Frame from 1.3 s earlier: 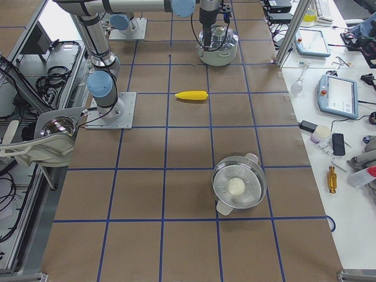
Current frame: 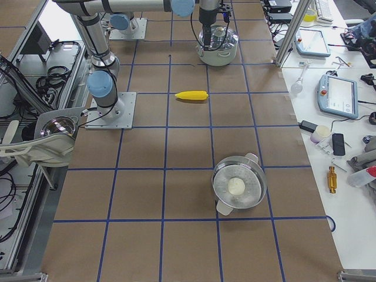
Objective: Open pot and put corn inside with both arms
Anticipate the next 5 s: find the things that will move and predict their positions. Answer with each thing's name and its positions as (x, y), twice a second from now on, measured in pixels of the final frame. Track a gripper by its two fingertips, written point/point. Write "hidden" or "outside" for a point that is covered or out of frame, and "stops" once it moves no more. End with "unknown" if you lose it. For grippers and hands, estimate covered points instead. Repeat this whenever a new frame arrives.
yellow corn cob: (192, 95) (192, 95) (192, 95) (192, 95) (192, 95) (192, 95) (192, 95) (192, 95) (193, 95) (195, 95) (199, 88)
glass pot lid: (219, 37) (219, 37) (219, 37) (219, 37) (219, 37) (219, 37) (219, 37) (219, 37) (220, 28) (221, 15) (222, 6)
left gripper: (206, 49)/(206, 45) (206, 49)/(206, 45) (207, 49)/(207, 45) (206, 52)/(206, 47) (203, 65)/(203, 61) (200, 79)/(200, 74) (197, 91)/(197, 86) (194, 98)/(194, 92) (195, 99)/(195, 93) (198, 98)/(198, 92) (202, 91)/(202, 86)
right gripper: outside outside outside outside outside outside (220, 35)/(220, 31) (219, 35)/(219, 31) (220, 25)/(220, 22) (222, 12)/(222, 9) (223, 2)/(223, 0)

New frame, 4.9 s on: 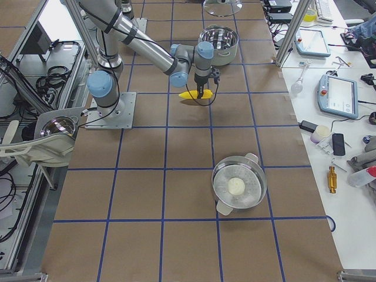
yellow corn cob: (196, 95) (207, 68) (218, 42) (219, 36) (218, 33) (217, 36) (218, 40) (218, 44) stops
glass pot lid: (222, 6) hidden hidden (207, 14) (207, 17) stops
left gripper: (200, 98)/(200, 92) (211, 71)/(211, 66) (221, 45)/(221, 40) (222, 39)/(222, 34) (221, 36)/(221, 32) (220, 36)/(220, 31) (222, 36)/(222, 31) (223, 35)/(223, 30) (217, 41)/(217, 35) (209, 48)/(209, 43) (203, 53)/(203, 48)
right gripper: (223, 2)/(223, 0) outside outside (208, 11)/(208, 8) (207, 14)/(207, 11) (206, 16)/(206, 13) (206, 16)/(206, 12) (206, 15)/(206, 12) outside outside outside

